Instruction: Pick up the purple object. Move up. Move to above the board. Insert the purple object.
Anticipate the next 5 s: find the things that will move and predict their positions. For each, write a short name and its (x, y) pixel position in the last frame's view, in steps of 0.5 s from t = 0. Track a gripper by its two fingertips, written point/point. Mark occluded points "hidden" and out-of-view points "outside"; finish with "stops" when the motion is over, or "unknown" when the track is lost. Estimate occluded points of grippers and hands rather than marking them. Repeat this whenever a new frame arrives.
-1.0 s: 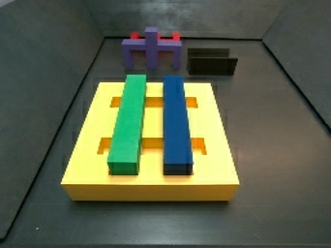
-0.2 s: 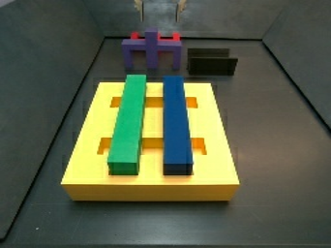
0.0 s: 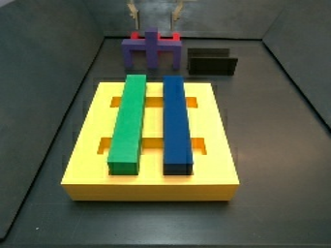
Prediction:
purple three-legged block: (152, 49) (152, 49) (152, 49) (150, 49) (150, 49) (150, 47) (150, 34) (148, 7) hidden (155, 0) (157, 2)
robot gripper: (138, 30)/(172, 31) (132, 36)/(166, 37) (134, 38)/(168, 39) (142, 36)/(157, 37) (142, 37)/(157, 37) (142, 35)/(157, 35) (142, 21)/(158, 21) outside outside outside outside

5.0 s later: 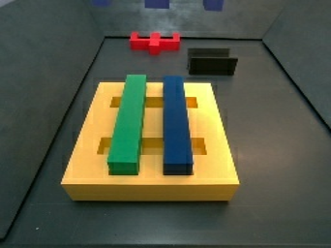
purple three-legged block: (157, 2) (158, 13) (155, 43) (152, 72) (148, 102) (152, 105) (152, 109) (151, 115) (150, 121) (150, 123) (149, 123)
robot gripper: outside outside outside outside (131, 83)/(165, 83) (135, 86)/(170, 86) (137, 91)/(170, 91) (136, 97)/(169, 98) (135, 103)/(167, 104) (134, 106)/(167, 107) (134, 107)/(167, 109)

